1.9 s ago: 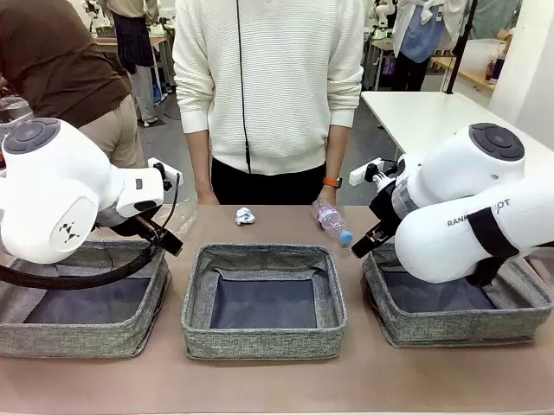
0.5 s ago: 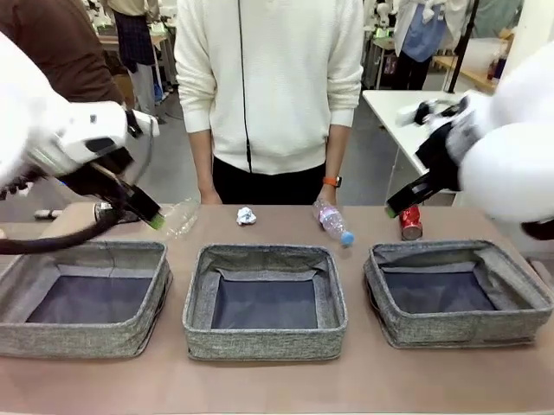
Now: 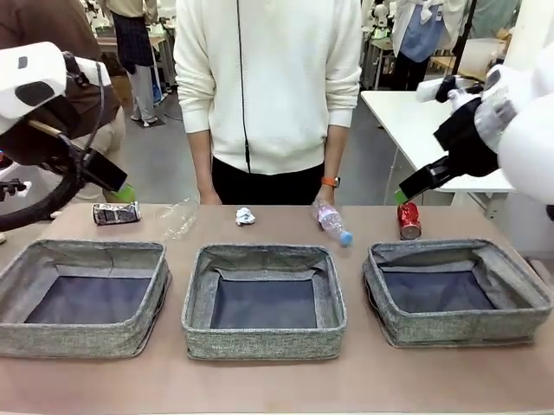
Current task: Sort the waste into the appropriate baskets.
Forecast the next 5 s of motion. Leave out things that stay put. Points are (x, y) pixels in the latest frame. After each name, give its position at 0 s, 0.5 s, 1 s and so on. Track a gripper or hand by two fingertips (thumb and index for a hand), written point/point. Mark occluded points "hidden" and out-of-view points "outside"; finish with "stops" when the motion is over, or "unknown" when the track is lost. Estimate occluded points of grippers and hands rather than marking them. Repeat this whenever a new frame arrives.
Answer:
hand on the left: (219, 210)/(212, 221) (219, 209)/(212, 220) (219, 208)/(211, 220) (192, 182)/(172, 188) (176, 175)/(148, 184) (168, 174)/(136, 185) (169, 173)/(137, 185) (170, 173)/(138, 185) (172, 173)/(140, 185) stops
robot's left gripper: (127, 196)/(90, 183) (11, 193)/(21, 214) outside outside outside outside (39, 177)/(32, 190) (98, 200)/(85, 179) (94, 199)/(83, 181) (71, 217)/(89, 195) (99, 215)/(110, 194)
robot's right gripper: (434, 183)/(399, 195) (492, 175)/(485, 143) outside outside stops

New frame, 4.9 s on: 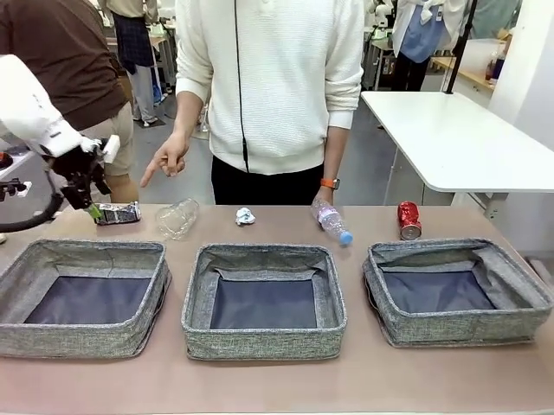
black soda can: (116, 214) (116, 214) (116, 214) (116, 214) (115, 213) (110, 204) (98, 168) (107, 150) (108, 152) (116, 142) (188, 120)
hand on the left: (173, 173)/(142, 186) (174, 174)/(144, 187) (175, 175)/(145, 188) (175, 175)/(145, 188) (176, 176)/(145, 189) (177, 178)/(149, 189) (191, 197)/(174, 207) (196, 208)/(186, 220) (195, 208)/(186, 220) (204, 208)/(196, 220) (218, 209)/(211, 220)
hand on the right: (312, 209)/(318, 221) (312, 209)/(318, 221) (312, 209)/(318, 221) (312, 209)/(318, 221) (312, 209)/(318, 221) (311, 210)/(317, 222) (304, 209)/(310, 221) (298, 207)/(303, 219) (298, 207)/(303, 218) (306, 208)/(312, 220) (318, 209)/(323, 221)
robot's left gripper: (94, 214)/(106, 192) (107, 217)/(115, 196) (109, 220)/(116, 200) (115, 218)/(116, 213) (114, 216)/(115, 214) (111, 218)/(113, 210) (90, 177)/(86, 174) (133, 155)/(124, 159) (118, 150)/(109, 154) (125, 146)/(111, 152) (218, 125)/(196, 133)

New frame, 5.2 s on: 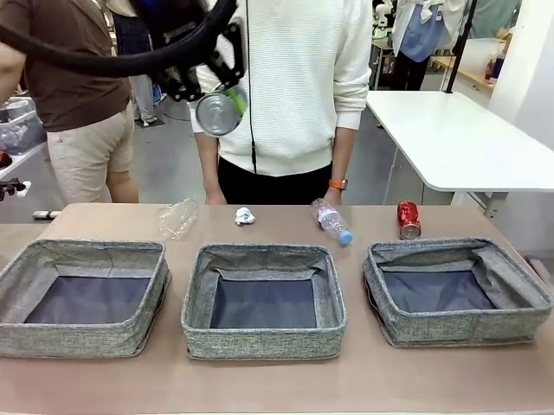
black soda can: (222, 110) (246, 77) (252, 51) (252, 58) (252, 58) (252, 58) (252, 58) (252, 58) (260, 63) (303, 88) (375, 159)
hand on the right: (322, 209)/(328, 221) (320, 211)/(326, 223) (315, 212)/(321, 224) (313, 212)/(319, 224) (313, 212)/(319, 224) (314, 207)/(320, 218) (335, 185)/(339, 197) (374, 183)/(414, 202) stops
robot's left gripper: (245, 110)/(221, 118) (263, 89)/(239, 95) (272, 62)/(249, 70) (272, 68)/(248, 76) (272, 68)/(248, 76) (272, 68)/(248, 76) (272, 68)/(248, 76) (272, 68)/(248, 76) (272, 68)/(248, 76) (302, 82)/(277, 90) (406, 159)/(374, 168)

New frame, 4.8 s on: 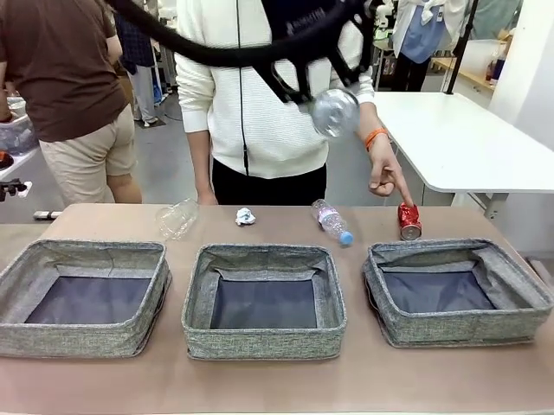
black soda can: (333, 110) (437, 232) (451, 246) (453, 251) (445, 268) (431, 302) stops
hand on the left: (217, 209)/(209, 220) (217, 209)/(209, 220) (217, 209)/(209, 220) (217, 209)/(209, 220) (217, 209)/(209, 220) (216, 209)/(208, 220) (211, 209)/(203, 220) (204, 208)/(195, 220) (197, 207)/(188, 220) (208, 208)/(200, 220) (215, 209)/(207, 220)
hand on the right: (373, 187)/(412, 206) (373, 186)/(411, 205) (373, 186)/(410, 204) (372, 185)/(409, 204) (371, 185)/(408, 204) (365, 180)/(389, 192) (350, 179)/(360, 186) (325, 193)/(332, 202) (299, 207)/(305, 218) (307, 208)/(312, 220) (313, 211)/(319, 222)
robot's left gripper: (359, 118)/(329, 128) (461, 229)/(429, 231) (471, 256)/(446, 252) (473, 243)/(450, 240) (480, 242)/(442, 238) (486, 232)/(432, 229) (459, 186)/(404, 189) (290, 133)/(250, 159) (106, 156)/(92, 203) outside/(9, 208) (1, 155)/(9, 211)

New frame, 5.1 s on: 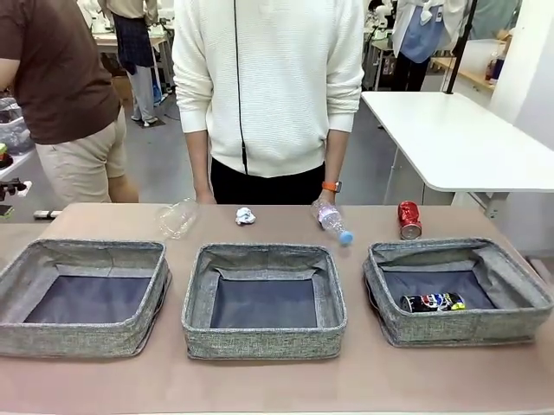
hand on the right: (314, 211)/(320, 222) (311, 211)/(317, 222) (311, 210)/(317, 221) (313, 203)/(319, 214) (306, 172)/(315, 190) (298, 159)/(321, 185) stops
robot's right gripper: outside outside outside outside outside outside (542, 191)/outside (364, 214)/(351, 193) (371, 227)/(358, 211) (375, 206)/(351, 206) (355, 216)/(329, 219)

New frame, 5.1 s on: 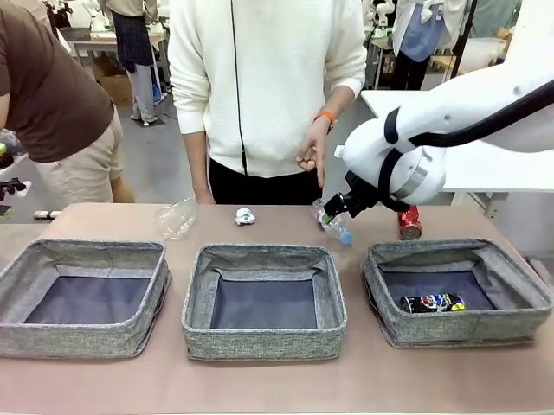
clear plastic bottle with blue cap: (331, 220) (331, 220) (331, 220) (329, 219) (328, 218) (351, 222) (356, 208) (362, 193) (363, 187) (361, 171) (312, 102)
hand on the left: (214, 209)/(206, 220) (214, 209)/(206, 220) (214, 209)/(206, 220) (214, 209)/(206, 220) (214, 209)/(206, 220) (213, 210)/(205, 221) (205, 210)/(197, 221) (198, 210)/(189, 221) (202, 209)/(194, 220) (218, 209)/(210, 220) (220, 209)/(212, 220)
hand on the right: (299, 160)/(321, 187) (299, 160)/(321, 187) (299, 159)/(320, 187) (299, 159)/(320, 186) (299, 159)/(320, 186) (293, 156)/(287, 165) (298, 180)/(297, 190) (303, 204)/(307, 215) (307, 208)/(312, 219) (322, 210)/(328, 221) (315, 211)/(321, 222)
robot's right gripper: (352, 215)/(327, 219) (345, 216)/(320, 221) (335, 220)/(325, 222) (332, 220)/(330, 220) (334, 218)/(329, 219) (352, 222)/(347, 221) (360, 210)/(355, 208) (360, 210)/(355, 208) (365, 193)/(360, 189) (362, 175)/(354, 173) (318, 96)/(305, 95)

